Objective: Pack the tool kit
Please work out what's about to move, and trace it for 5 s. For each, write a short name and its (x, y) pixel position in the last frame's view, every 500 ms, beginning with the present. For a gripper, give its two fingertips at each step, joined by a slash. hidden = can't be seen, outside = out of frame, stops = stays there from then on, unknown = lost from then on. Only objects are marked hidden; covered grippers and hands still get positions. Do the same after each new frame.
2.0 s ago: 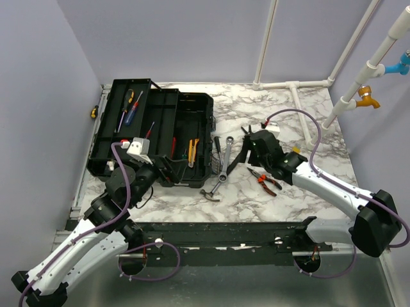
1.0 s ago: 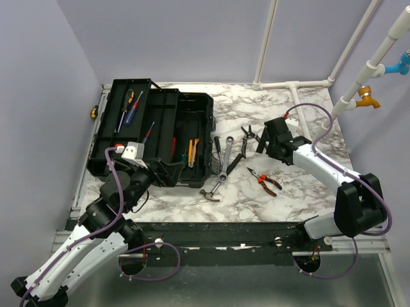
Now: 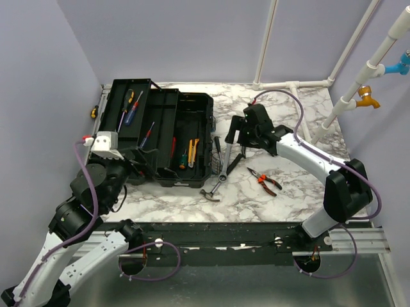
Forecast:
black plastic toolbox: (154, 134) (154, 134) (154, 134) (156, 133) (167, 130) stops
robot's left gripper: (132, 149)/(157, 149) (104, 131)/(129, 122) (96, 135)/(106, 120) (93, 133)/(105, 118) (83, 137)/(93, 119) (85, 139)/(88, 120) (108, 145)/(112, 129) (113, 144)/(115, 136) (113, 135)/(113, 135) (110, 130)/(110, 130) (124, 114)/(124, 114)
robot's right gripper: (228, 139)/(245, 143) (207, 135)/(222, 138) (202, 140)/(213, 141) (213, 136)/(213, 136) (223, 131)/(224, 131) stops

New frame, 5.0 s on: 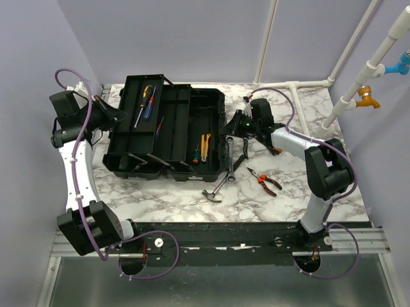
black plastic toolbox: (167, 130) (167, 130) (167, 130) (167, 130) (167, 127) (171, 124) (183, 124) (191, 127) (201, 130) stops
robot's left gripper: (127, 113)/(127, 113) (103, 113)/(103, 113) (105, 123)/(105, 123) (114, 134)/(114, 134) (117, 121)/(117, 121) (134, 95)/(134, 95) (180, 94)/(180, 94) (225, 108)/(225, 108) (203, 104)/(203, 104) (164, 128)/(177, 124) (155, 137)/(173, 129)
robot's right gripper: (221, 133)/(222, 133) (221, 133)/(222, 133) (221, 133)/(222, 133) (220, 132)/(221, 133) (222, 132)/(223, 132) (222, 132)/(223, 132) (221, 131)/(222, 131) (222, 133)/(223, 133) (236, 131)/(241, 133) (236, 118)/(251, 123) (217, 120)/(232, 123)

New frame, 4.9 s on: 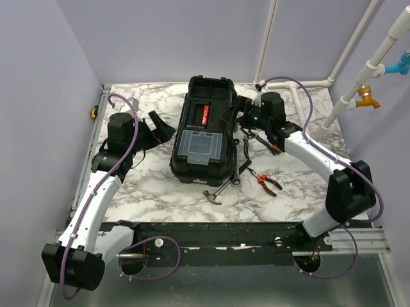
black plastic toolbox: (204, 130) (186, 137) (177, 143) (175, 145) (175, 145) (175, 145) (175, 145) (175, 145) (175, 145) (174, 151) (173, 152)
robot's left gripper: (156, 136)/(174, 129) (148, 134)/(166, 126) (143, 136)/(162, 129) (134, 131)/(155, 126) (137, 135)/(158, 130) (145, 132)/(165, 129) (140, 127)/(162, 123) (156, 127)/(177, 129) (172, 127)/(194, 131) stops
robot's right gripper: (221, 117)/(236, 120) (197, 128)/(210, 130) (188, 137)/(204, 137) (188, 127)/(190, 126) (192, 138)/(192, 138) (207, 130)/(207, 130) (230, 121)/(230, 121) (220, 119)/(220, 119) (210, 128)/(210, 129) (215, 138)/(215, 138) (217, 135)/(217, 135)

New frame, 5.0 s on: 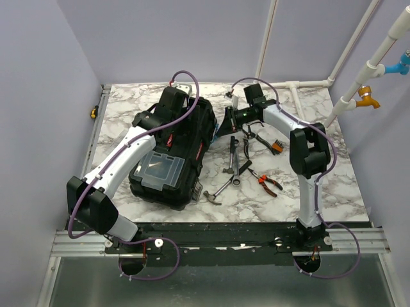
robot's left gripper: (175, 126)/(195, 129) (178, 123)/(199, 128) (206, 111)/(221, 117) (214, 127)/(224, 132) (213, 130)/(221, 133) (214, 135)/(215, 136) (215, 134)/(216, 134) (214, 131)/(215, 131) (213, 129)/(214, 129) (203, 118)/(215, 120) (172, 117)/(188, 118)
robot's right gripper: (217, 135)/(217, 135) (216, 138)/(216, 138) (216, 137)/(216, 137) (217, 136)/(217, 136) (217, 136)/(217, 136) (217, 134)/(217, 134) (224, 132)/(224, 132) (221, 134)/(227, 138) (213, 134)/(218, 140) (208, 128)/(211, 134) (206, 128)/(209, 132)

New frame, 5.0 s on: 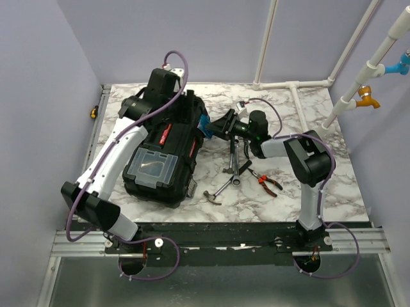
black plastic toolbox: (167, 150) (166, 149) (165, 148) (166, 145) (167, 140) (168, 137) (170, 133) (172, 132) (172, 132) (183, 134) (184, 134)
robot's left gripper: (177, 115)/(193, 117) (139, 128)/(159, 124) (148, 125)/(165, 120) (150, 127)/(164, 123) (150, 124)/(163, 120) (150, 121)/(164, 118) (152, 118)/(166, 115) (155, 115)/(169, 112) (155, 115)/(170, 113) (160, 118)/(179, 116) (162, 125)/(184, 126)
robot's right gripper: (205, 127)/(208, 132) (207, 129)/(210, 133) (210, 133)/(211, 134) (208, 129)/(208, 130) (205, 123)/(205, 124) (204, 121)/(204, 121) (203, 117)/(203, 117) (203, 115)/(203, 115) (200, 116)/(201, 116) (206, 139)/(208, 139) (207, 149)/(208, 150)

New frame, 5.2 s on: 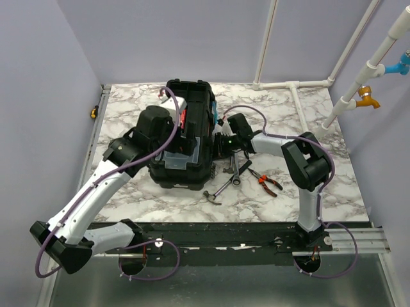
black plastic toolbox: (184, 134) (184, 138) (184, 138) (184, 139) (182, 141) (181, 141) stops
robot's left gripper: (173, 135)/(196, 142) (194, 155)/(210, 169) (186, 153)/(207, 165) (177, 148)/(200, 155) (171, 147)/(195, 153) (187, 153)/(207, 163) (211, 167)/(224, 174) (211, 168)/(221, 173) (211, 170)/(213, 171) (212, 169)/(212, 170) (206, 167)/(206, 167)
robot's right gripper: (207, 159)/(208, 159) (208, 165)/(209, 166) (214, 154)/(214, 154) (207, 168)/(208, 168) (211, 170)/(211, 170) (210, 173)/(210, 173) (209, 173)/(210, 173) (209, 173)/(209, 173) (209, 173)/(209, 173) (211, 172)/(211, 172) (216, 165)/(218, 166)

